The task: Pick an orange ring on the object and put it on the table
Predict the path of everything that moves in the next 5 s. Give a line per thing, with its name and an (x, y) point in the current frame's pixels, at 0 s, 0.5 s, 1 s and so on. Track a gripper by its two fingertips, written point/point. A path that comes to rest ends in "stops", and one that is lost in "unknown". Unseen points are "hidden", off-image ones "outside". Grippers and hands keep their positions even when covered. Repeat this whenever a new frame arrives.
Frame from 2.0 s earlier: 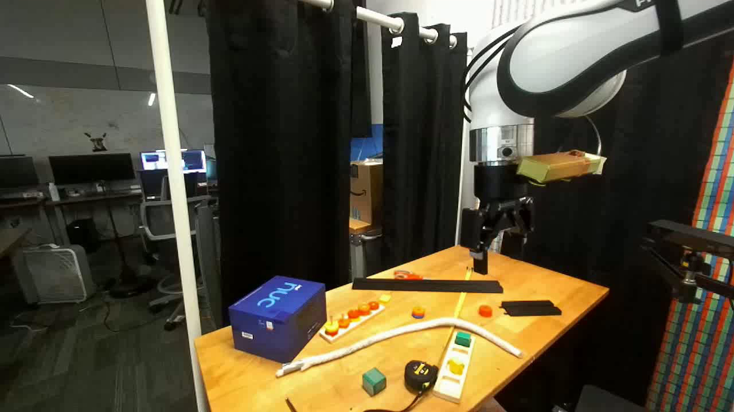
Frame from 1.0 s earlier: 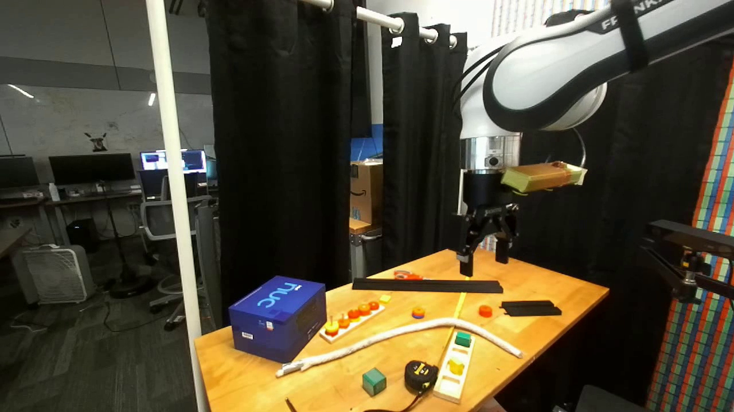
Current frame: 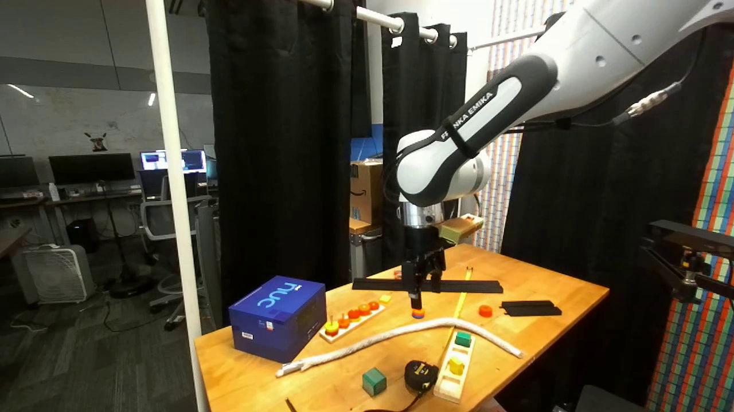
gripper: (436, 292)/(418, 308) (431, 296)/(429, 309) (415, 285)/(426, 295) (405, 291)/(428, 299) (388, 306)/(413, 312) (367, 299)/(391, 308) (362, 293)/(387, 301) (361, 300)/(384, 308) stops

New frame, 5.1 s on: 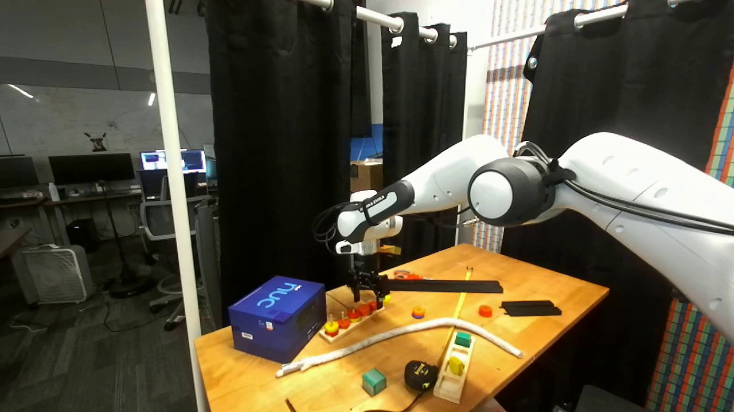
orange ring: (364, 308) (365, 308) (366, 306) (367, 292) (368, 278) (389, 268) (408, 265) (426, 266) (439, 276) (446, 288) (449, 293)
gripper: (359, 302)/(381, 308) (364, 307)/(376, 310) (365, 307)/(375, 310) (359, 297)/(369, 300) (368, 277)/(377, 280) (388, 268)/(397, 271) (409, 265)/(417, 267) (426, 266)/(435, 269) (439, 277)/(448, 280) (446, 289)/(455, 292) (447, 293)/(457, 296)

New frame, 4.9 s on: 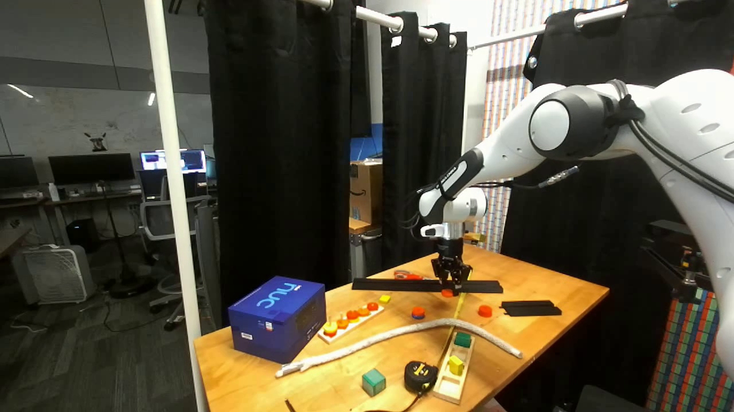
orange ring: (448, 292) (450, 301) (451, 307) stops
gripper: (447, 292)/(457, 296) (450, 303)/(460, 306) (451, 308)/(461, 310) (449, 306)/(463, 311) (443, 301)/(465, 308) (426, 276)/(444, 282) (416, 229)/(424, 234) (432, 183)/(428, 188) (488, 151)/(473, 155) (542, 163)/(515, 173) (585, 187)/(557, 200)

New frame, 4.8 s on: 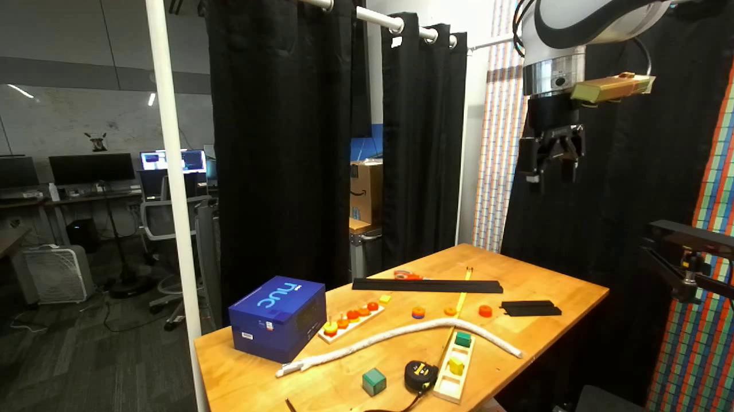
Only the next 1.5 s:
gripper: (569, 182)/(540, 194) (596, 190)/(576, 202) (591, 187)/(583, 197) (578, 189)/(568, 200)

